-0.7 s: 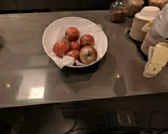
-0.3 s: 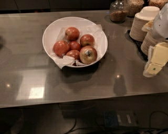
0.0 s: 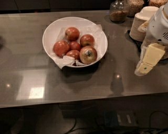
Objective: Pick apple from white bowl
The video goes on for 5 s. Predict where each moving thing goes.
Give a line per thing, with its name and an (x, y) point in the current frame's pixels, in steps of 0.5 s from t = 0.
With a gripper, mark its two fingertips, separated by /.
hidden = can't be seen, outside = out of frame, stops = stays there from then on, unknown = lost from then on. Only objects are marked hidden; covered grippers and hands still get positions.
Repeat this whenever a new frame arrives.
robot gripper with yellow fingers: (138, 74)/(139, 29) (119, 69)/(125, 29) (109, 66)/(115, 29) (103, 65)/(109, 30) (98, 66)/(103, 30) (92, 68)/(96, 32) (86, 69)/(89, 35) (86, 69)/(89, 37) (85, 67)/(89, 39) (85, 66)/(88, 41) (84, 65)/(87, 42)

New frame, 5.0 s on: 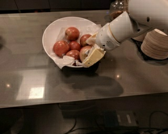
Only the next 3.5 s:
red-yellow apple with sticker: (88, 55) (88, 55) (88, 55) (88, 55) (88, 55) (88, 51) (86, 46) (86, 42)
robot gripper with yellow fingers: (84, 65)/(87, 42) (83, 64)/(86, 43) (83, 62)/(85, 44) (83, 62)/(85, 45) (83, 62)/(85, 45) (83, 57)/(84, 42) (82, 51)/(82, 35) (82, 47)/(82, 30)

